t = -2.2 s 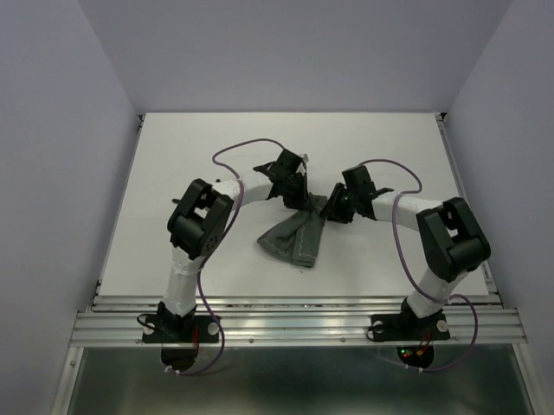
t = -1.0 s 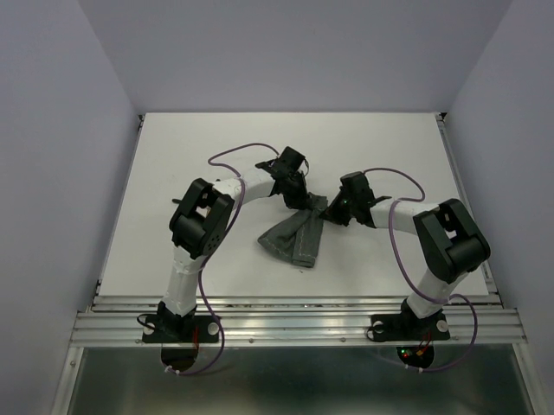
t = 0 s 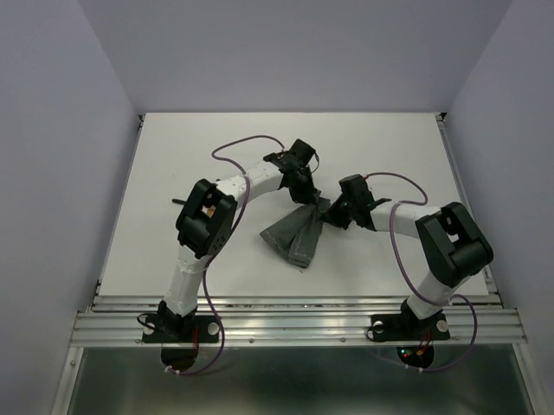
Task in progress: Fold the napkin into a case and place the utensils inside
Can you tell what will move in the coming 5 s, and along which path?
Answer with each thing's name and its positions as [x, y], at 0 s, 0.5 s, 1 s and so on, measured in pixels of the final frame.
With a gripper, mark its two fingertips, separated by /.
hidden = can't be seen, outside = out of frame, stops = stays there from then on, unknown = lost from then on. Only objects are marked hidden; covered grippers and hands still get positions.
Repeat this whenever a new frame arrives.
robot's left gripper: [316, 204]/[316, 204] [319, 209]/[319, 209] [325, 211]/[325, 211] [327, 213]/[327, 213] [327, 214]/[327, 214] [327, 214]/[327, 214] [327, 214]/[327, 214] [323, 215]/[323, 215] [321, 212]/[326, 213] [321, 210]/[327, 210] [319, 207]/[328, 206]
robot's right gripper: [320, 219]/[320, 219] [322, 220]/[322, 220] [331, 220]/[335, 223] [336, 211]/[339, 213] [330, 217]/[333, 218] [328, 218]/[332, 219] stops

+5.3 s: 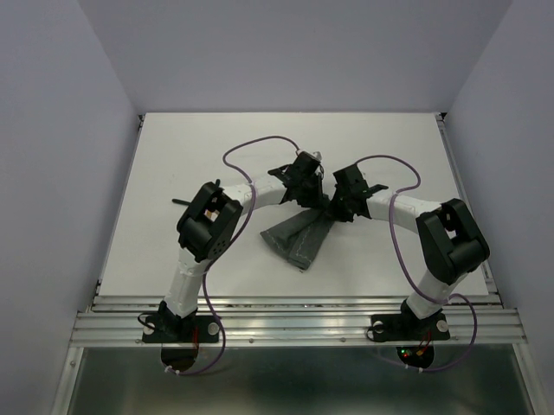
robot's left gripper: [321, 206]/[324, 206] [320, 207]/[320, 207] [319, 208]/[319, 208] [316, 213]/[316, 213] [315, 214]/[315, 214] [314, 215]/[314, 215] [313, 215]/[313, 215] [311, 215]/[311, 215] [305, 212]/[313, 217] [306, 210]/[315, 214] [312, 213]/[312, 213]
robot's right gripper: [329, 216]/[329, 216] [328, 216]/[328, 216] [329, 211]/[329, 211] [328, 211]/[328, 211] [327, 211]/[327, 211] [327, 211]/[327, 211] [327, 211]/[327, 211] [327, 210]/[327, 210] [323, 206]/[323, 206] stops

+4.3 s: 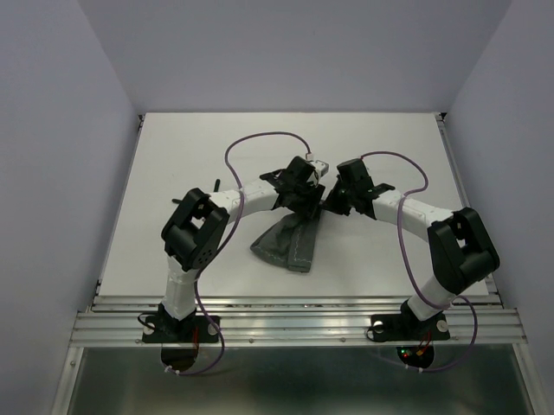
robot's left gripper: [304, 209]/[316, 215] [309, 212]/[312, 214] [313, 214]/[313, 214] [314, 219]/[314, 219] [316, 219]/[316, 219] [317, 219]/[317, 219] [318, 221]/[318, 221] [311, 219]/[319, 223] [303, 216]/[317, 222] [303, 210]/[303, 210] [308, 219]/[308, 219]

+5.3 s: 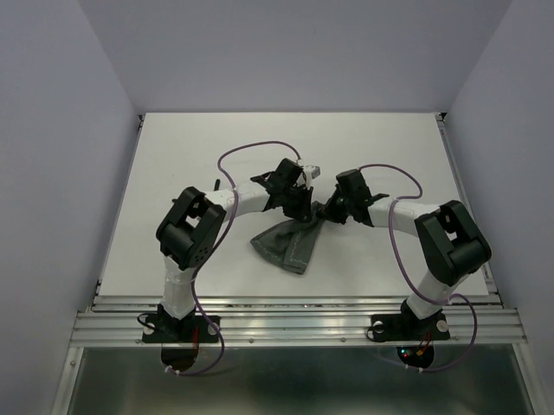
robot's left gripper: [312, 221]/[312, 221] [314, 227]/[314, 227] [315, 226]/[315, 226] [315, 225]/[315, 225] [316, 220]/[316, 220] [318, 213]/[321, 213] [310, 214]/[322, 218] [313, 219]/[323, 223] stops

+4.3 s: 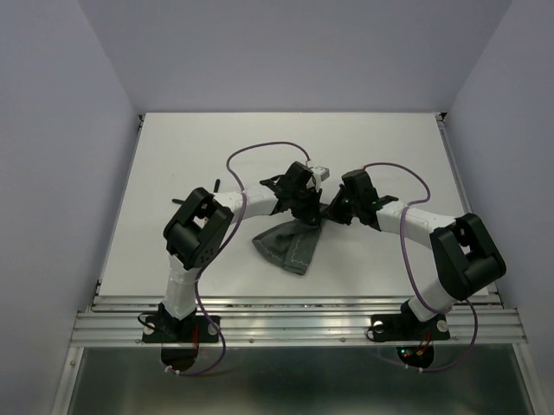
robot's left gripper: [320, 221]/[320, 221] [320, 222]/[320, 222] [322, 222]/[322, 222] [321, 221]/[321, 221] [316, 220]/[321, 221] [303, 211]/[319, 217] [265, 227]/[287, 232] [258, 244]/[279, 244] [271, 252]/[272, 252] [276, 249]/[276, 249] [265, 251]/[280, 250]

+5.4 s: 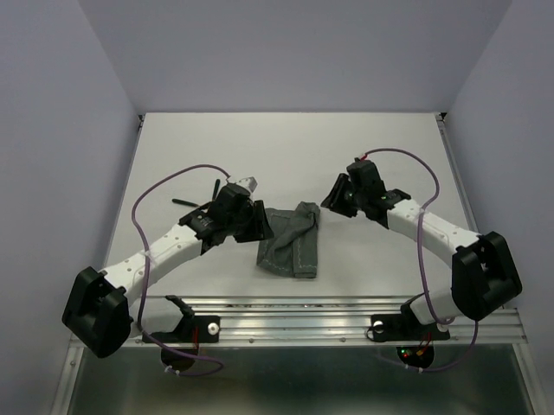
robot's left gripper: [261, 236]/[273, 235] [263, 238]/[274, 237] [263, 240]/[274, 238] [259, 240]/[273, 238] [262, 228]/[278, 225] [266, 218]/[278, 217] [275, 216]/[275, 216] [279, 213]/[279, 213] [283, 210]/[283, 210] [294, 213]/[295, 213] [295, 212]/[300, 212]
robot's right gripper: [321, 205]/[327, 208] [316, 236]/[322, 238] [313, 235]/[318, 237] [318, 239]/[318, 239] [321, 241]/[324, 242] [334, 235]/[337, 236] [325, 213]/[329, 213] [323, 218]/[327, 218] stops

